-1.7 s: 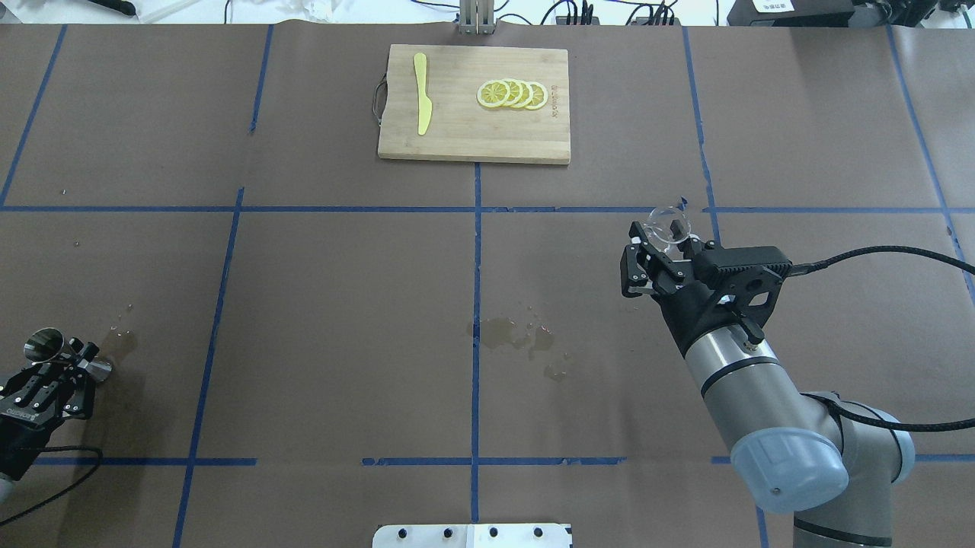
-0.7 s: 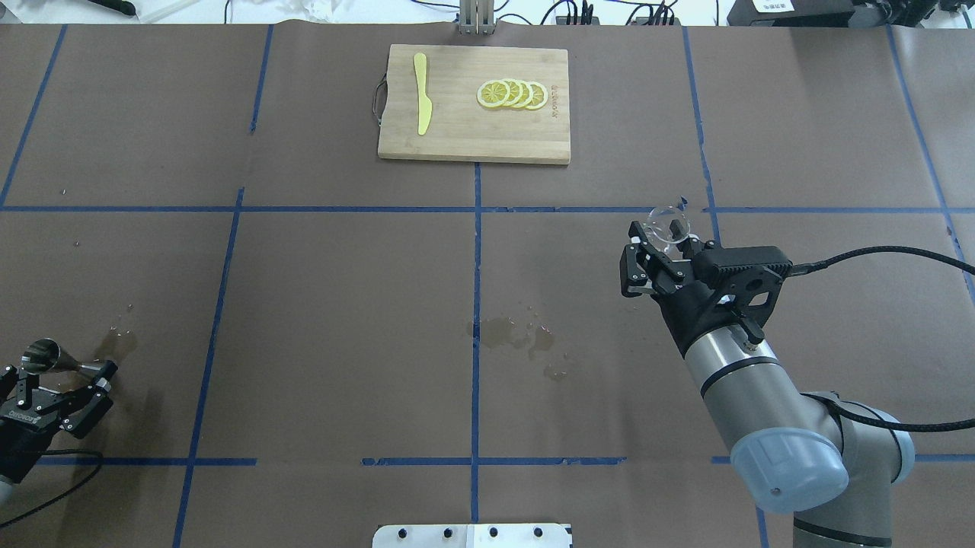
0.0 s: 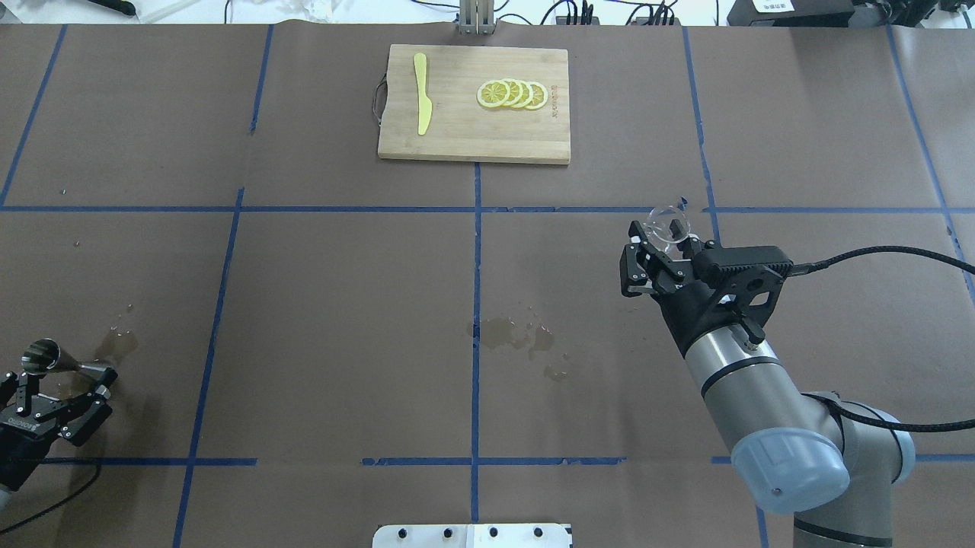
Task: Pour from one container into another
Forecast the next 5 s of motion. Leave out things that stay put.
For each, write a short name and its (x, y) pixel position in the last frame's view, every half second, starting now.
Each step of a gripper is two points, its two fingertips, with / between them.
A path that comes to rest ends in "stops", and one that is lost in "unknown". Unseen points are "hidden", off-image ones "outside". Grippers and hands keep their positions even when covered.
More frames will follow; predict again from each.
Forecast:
robot's left gripper: (59, 354)/(113, 371) (60, 368)/(113, 386) (59, 399)/(108, 417) (30, 394)/(80, 410) (1, 384)/(50, 399) outside/(18, 386) outside outside outside outside outside

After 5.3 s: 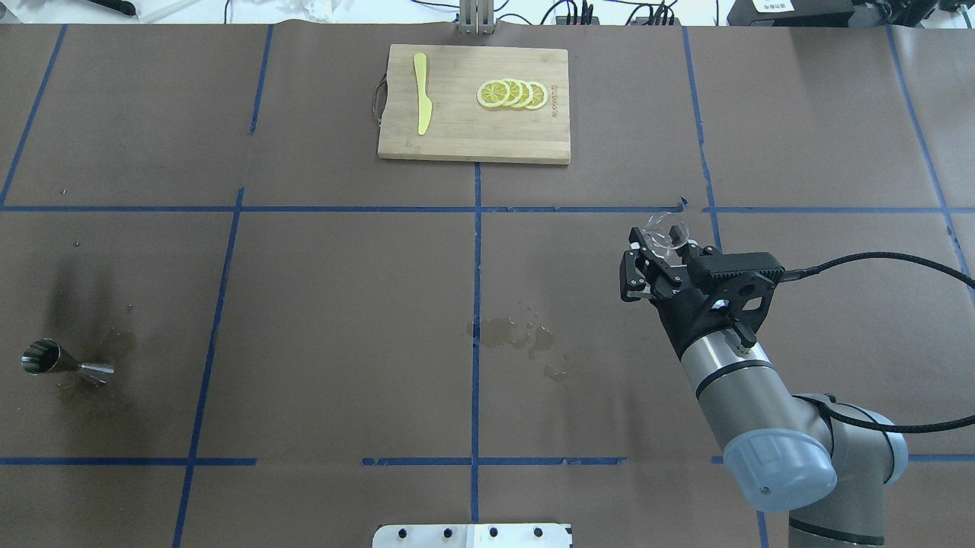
small clear glass beaker: (664, 239) (666, 258) (683, 280) (715, 294) (720, 304) (721, 314) stops
robot's right gripper: (633, 227)/(667, 225) (635, 245)/(668, 244) (656, 263)/(687, 263) (691, 276)/(722, 275) (700, 295)/(730, 293) (697, 302)/(726, 300) (693, 310)/(723, 309) (682, 322)/(734, 318) (686, 351)/(738, 345) (736, 386)/(786, 377) (819, 370)/(866, 359)

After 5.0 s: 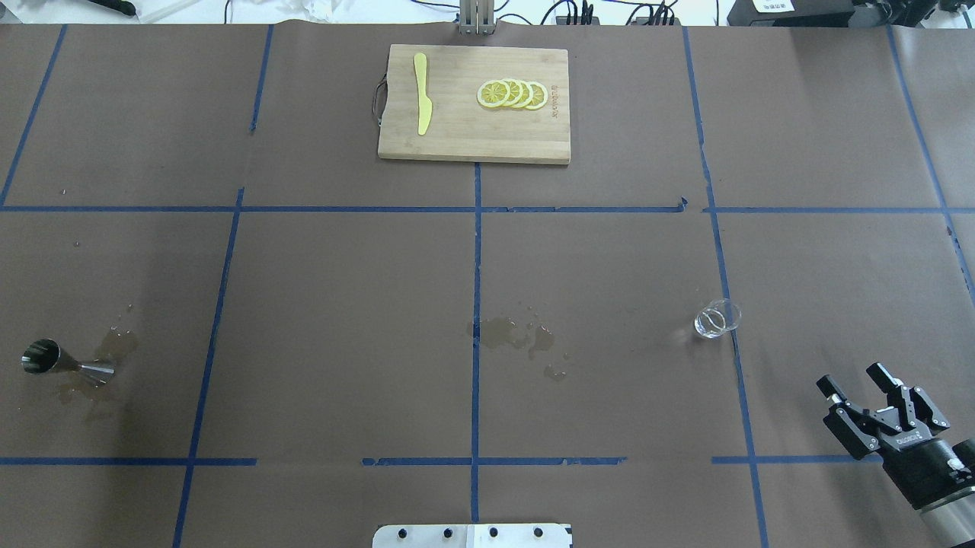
robot's right gripper: (818, 371)/(865, 360) (821, 311)/(871, 302) (794, 201)/(848, 192) (839, 88)/(898, 68) (938, 100)/outside (962, 120)/outside outside outside outside outside outside

